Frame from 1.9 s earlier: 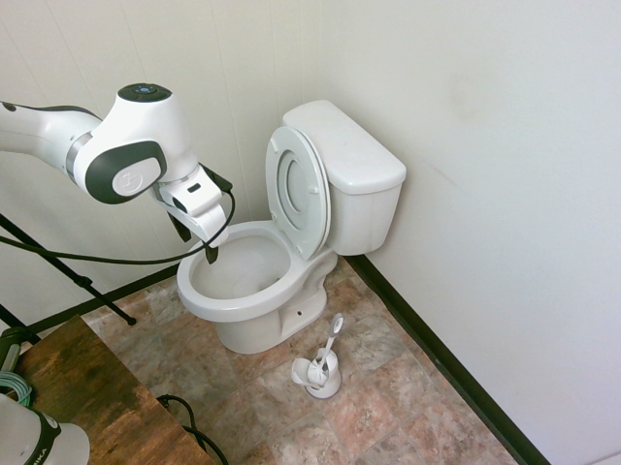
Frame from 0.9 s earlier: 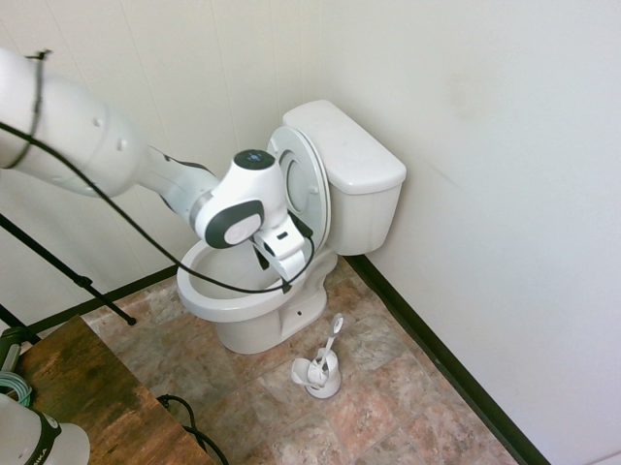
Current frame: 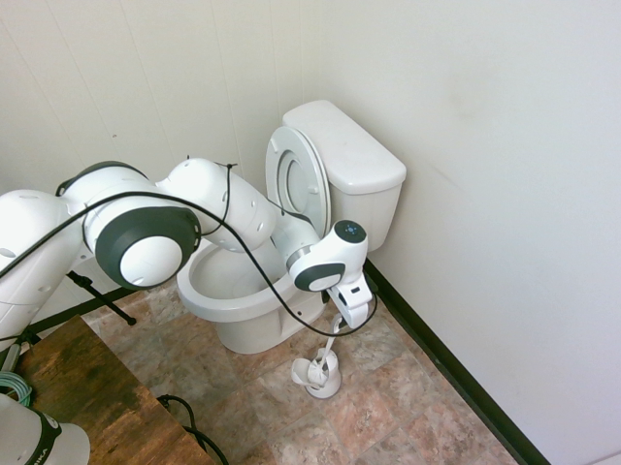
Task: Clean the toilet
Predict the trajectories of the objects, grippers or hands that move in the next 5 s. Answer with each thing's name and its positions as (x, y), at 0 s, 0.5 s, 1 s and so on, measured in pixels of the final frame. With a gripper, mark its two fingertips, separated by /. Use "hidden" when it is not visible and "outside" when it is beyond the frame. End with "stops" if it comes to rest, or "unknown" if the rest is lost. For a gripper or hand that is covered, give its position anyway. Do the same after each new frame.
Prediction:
white toilet brush: (325, 352) (325, 352) (325, 352) (324, 353) (324, 354) (321, 356) (315, 353) (308, 334) (284, 282) (244, 244) (231, 238)
robot gripper: (324, 303)/(342, 327) (325, 314)/(342, 338) (331, 316)/(346, 338) (330, 322)/(341, 338) (329, 328)/(336, 339) (322, 337)/(327, 344) (312, 336)/(317, 342) (305, 309)/(310, 316) (278, 250)/(283, 256) (231, 209)/(236, 214) (215, 203)/(220, 208)

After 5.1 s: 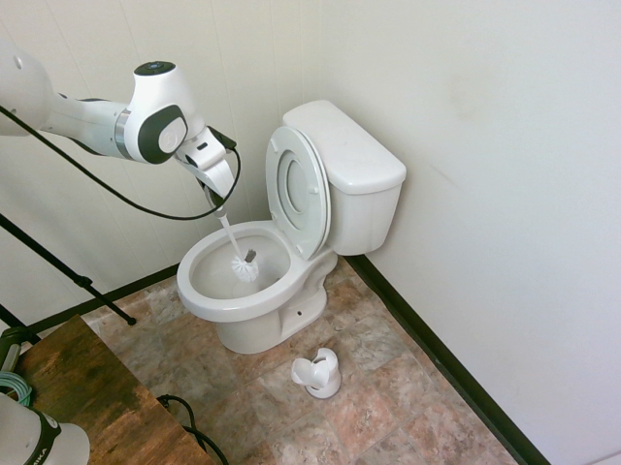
white toilet brush: (232, 238) (235, 230) (250, 234) (249, 233) (239, 237) (241, 249) (256, 259) (263, 255) (261, 241) (254, 220) (256, 214)
robot gripper: (215, 203)/(220, 208) (219, 198)/(224, 203) (235, 202)/(240, 207) (237, 200)/(241, 205) (221, 206)/(226, 211) (222, 222)/(227, 226) (242, 236)/(247, 240) (252, 228)/(256, 232) (249, 210)/(254, 214) (238, 183)/(243, 188) (234, 174)/(239, 179)

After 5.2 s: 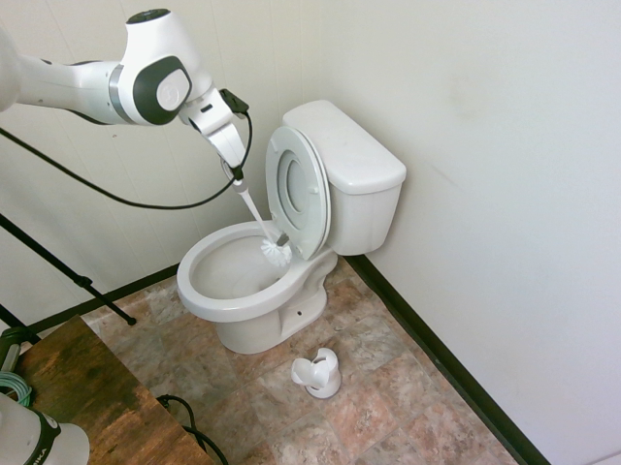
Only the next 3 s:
white toilet brush: (258, 217) (285, 266) (299, 314) (306, 329) (312, 337) (318, 344) (323, 351)
robot gripper: (235, 175)/(240, 180) (264, 224)/(269, 229) (286, 276)/(291, 281) (298, 296)/(302, 302) (308, 306)/(313, 312) (319, 314)/(324, 320) (329, 322)/(334, 328)

